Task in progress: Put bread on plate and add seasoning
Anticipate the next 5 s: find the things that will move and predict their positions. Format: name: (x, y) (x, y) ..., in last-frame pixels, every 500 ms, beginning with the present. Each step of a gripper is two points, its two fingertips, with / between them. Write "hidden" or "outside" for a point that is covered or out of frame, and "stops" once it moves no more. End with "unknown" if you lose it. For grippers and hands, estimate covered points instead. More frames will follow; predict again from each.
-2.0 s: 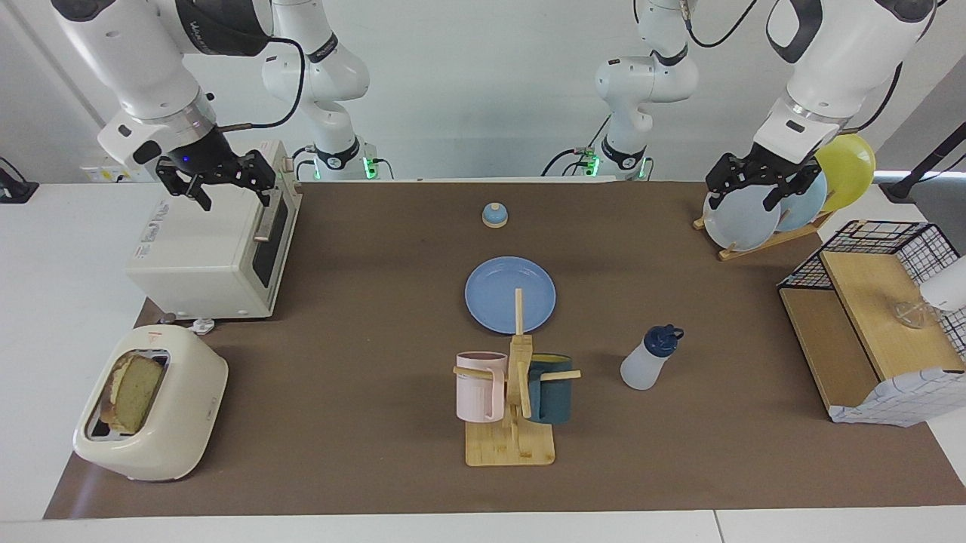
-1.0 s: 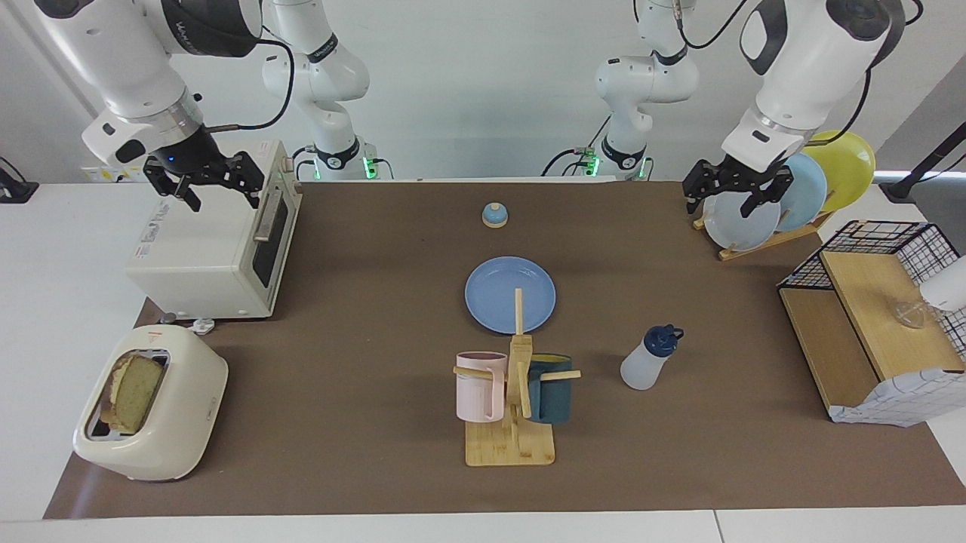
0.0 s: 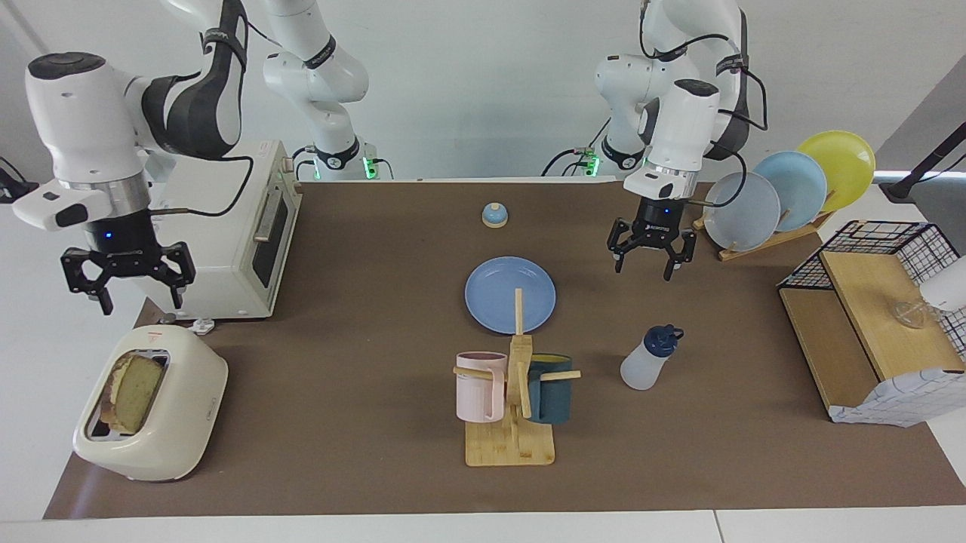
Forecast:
bread slice: (133, 395) (133, 395) (133, 395) (134, 392) (140, 378) (211, 334) (330, 283) (420, 266) (485, 266) (521, 282) (528, 287)
robot's left gripper: (621, 272)/(667, 278) (614, 300)/(658, 307) (613, 314)/(656, 320) (612, 326)/(654, 332) (618, 340)/(660, 345) (617, 345)/(659, 349) (627, 355)/(670, 357) (624, 361)/(666, 362) (626, 367)/(669, 368) (628, 370)/(668, 370) (639, 375)/(661, 375)
robot's right gripper: (112, 312)/(177, 306) (76, 360)/(147, 356) (90, 373)/(156, 369) (104, 380)/(126, 378) (98, 375)/(104, 374) (190, 309)/(195, 308) (336, 253)/(340, 252) (421, 242)/(424, 241) (492, 237)/(495, 236) (516, 261)/(519, 260) (523, 264)/(526, 263)

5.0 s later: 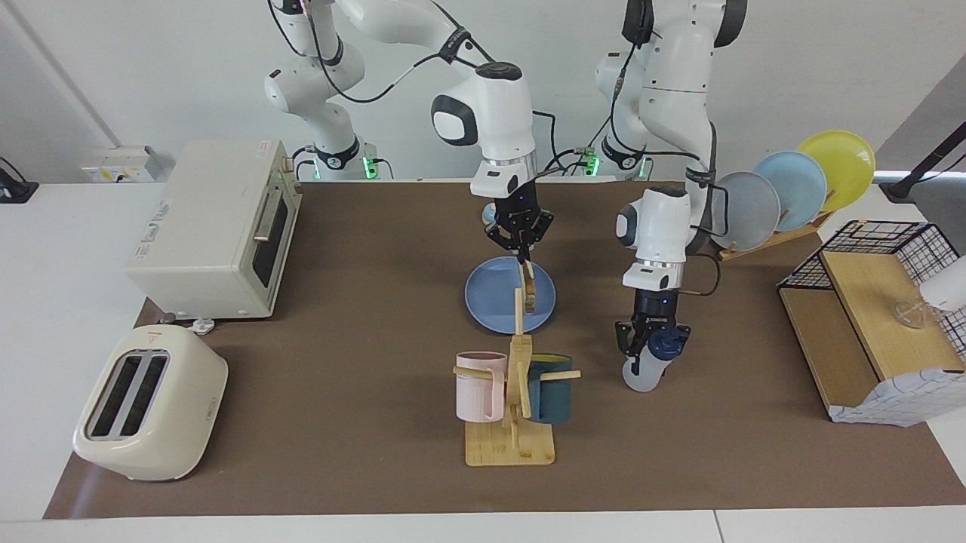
bread slice: (528, 287) (524, 288) (518, 286) (507, 284) (500, 284) stops
seasoning bottle with blue cap: (652, 360) (661, 363) (667, 372) (677, 378) (696, 380) (711, 376) (709, 352) (703, 317) (687, 271) (655, 236) (649, 218)
robot's left gripper: (639, 375)/(662, 375) (648, 378)/(670, 378) (653, 387)/(675, 387) (662, 391)/(685, 391) (677, 391)/(702, 391) (695, 387)/(721, 389) (691, 368)/(718, 373) (685, 320)/(712, 329) (673, 271)/(697, 285) (640, 235)/(660, 251) (642, 218)/(656, 236)
robot's right gripper: (523, 264)/(526, 263) (517, 266)/(519, 265) (507, 266)/(510, 265) (487, 270)/(490, 269) (476, 276)/(479, 276) (469, 276)/(471, 276) (470, 278)/(473, 278) (465, 279)/(476, 277) (449, 270)/(490, 266) (458, 266)/(499, 257) (467, 243)/(511, 235)

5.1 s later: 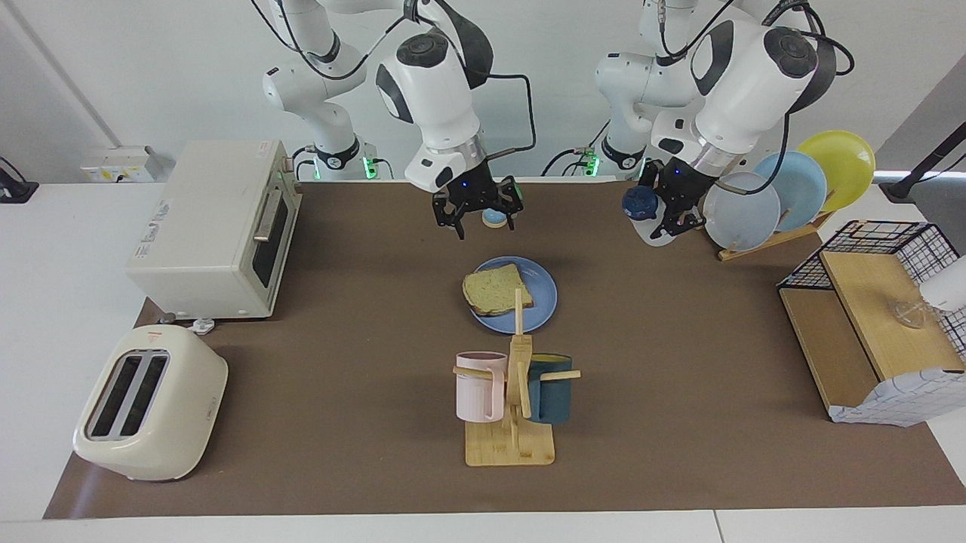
seasoning bottle with blue cap: (649, 214) (649, 208) (637, 202) (634, 201) (631, 199) (626, 198) stops
robot's left gripper: (643, 216)/(657, 235) (648, 209)/(659, 228) (634, 202)/(643, 222) (631, 201)/(640, 221) (628, 199)/(636, 219) (625, 198)/(634, 218) stops
robot's right gripper: (465, 238)/(511, 229) (501, 185)/(544, 169) (528, 168)/(561, 153) (575, 170)/(603, 158) (592, 177)/(617, 166) (598, 181)/(620, 172) (598, 179)/(618, 171) (594, 173)/(614, 165) (596, 171)/(615, 163) (597, 172)/(614, 165) (603, 171)/(607, 169)

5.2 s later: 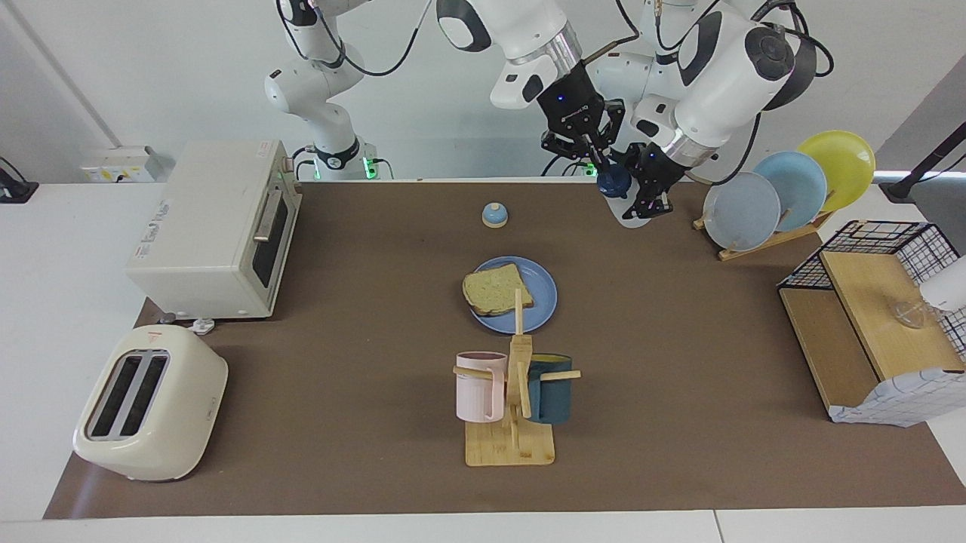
seasoning bottle with blue cap: (623, 196) (623, 196) (622, 196) (622, 196) (620, 197) (606, 201) (585, 204) (572, 216) (562, 228) (562, 239) (561, 250)
robot's left gripper: (620, 196)/(628, 216) (619, 196)/(627, 216) (618, 195)/(625, 215) (618, 195)/(626, 215) (617, 199)/(626, 219) (605, 202)/(613, 221) (588, 204)/(596, 222) (575, 219)/(581, 235) (573, 231)/(577, 246) (577, 237)/(580, 251) (579, 250)/(580, 264)
robot's right gripper: (603, 171)/(607, 169) (603, 171)/(605, 170) (595, 189)/(598, 188) (527, 228)/(560, 221) (387, 255)/(438, 250) (258, 206)/(312, 209) (239, 195)/(294, 195) (226, 192)/(281, 192) (211, 194)/(265, 197) stops

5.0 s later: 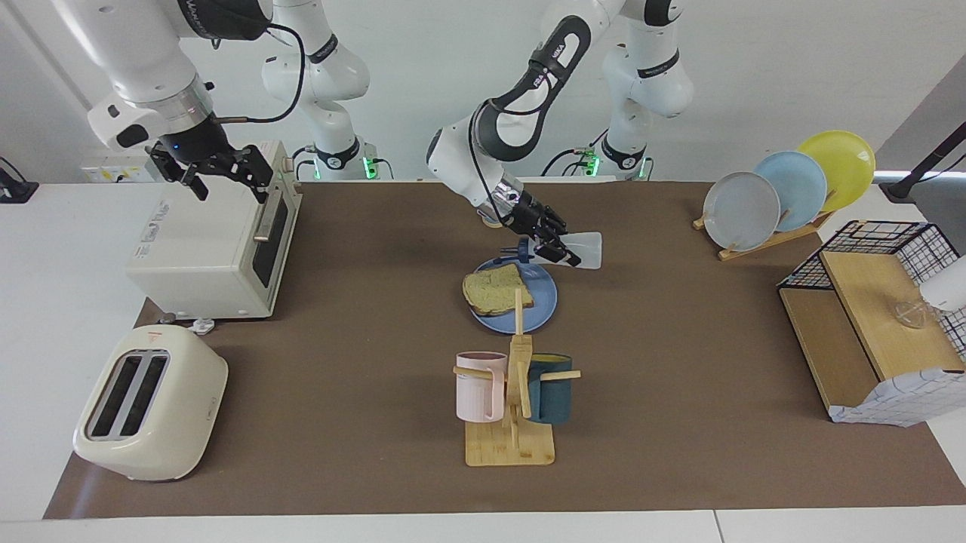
seasoning bottle with blue cap: (560, 250) (579, 246) (596, 244) (601, 239) (567, 221) (544, 209) (582, 241) (580, 249) (545, 225) (559, 237) (585, 256)
robot's left gripper: (578, 250)/(578, 263) (596, 246)/(597, 258) (616, 241)/(616, 253) (628, 242)/(628, 254) (582, 220)/(578, 231) (549, 200)/(543, 210) (599, 237)/(597, 249) (605, 250)/(603, 263) (553, 219)/(547, 229) (592, 243)/(590, 255) (600, 253)/(604, 264)

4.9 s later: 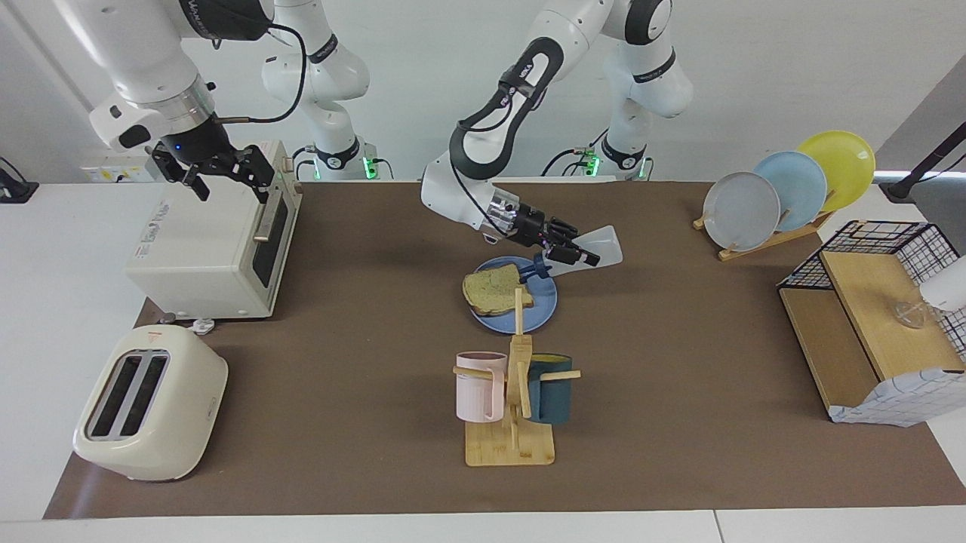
seasoning bottle with blue cap: (580, 253) (605, 267) (630, 281) (636, 314) (640, 336) (640, 328) (635, 326) stops
robot's left gripper: (596, 251)/(598, 262) (615, 262)/(626, 271) (632, 282)/(654, 288) (633, 329)/(658, 330) (631, 350)/(654, 351) (627, 341)/(649, 343) (620, 339)/(642, 342) (617, 339)/(639, 342) (615, 339)/(636, 342) (609, 335)/(646, 340) (606, 331)/(648, 338)

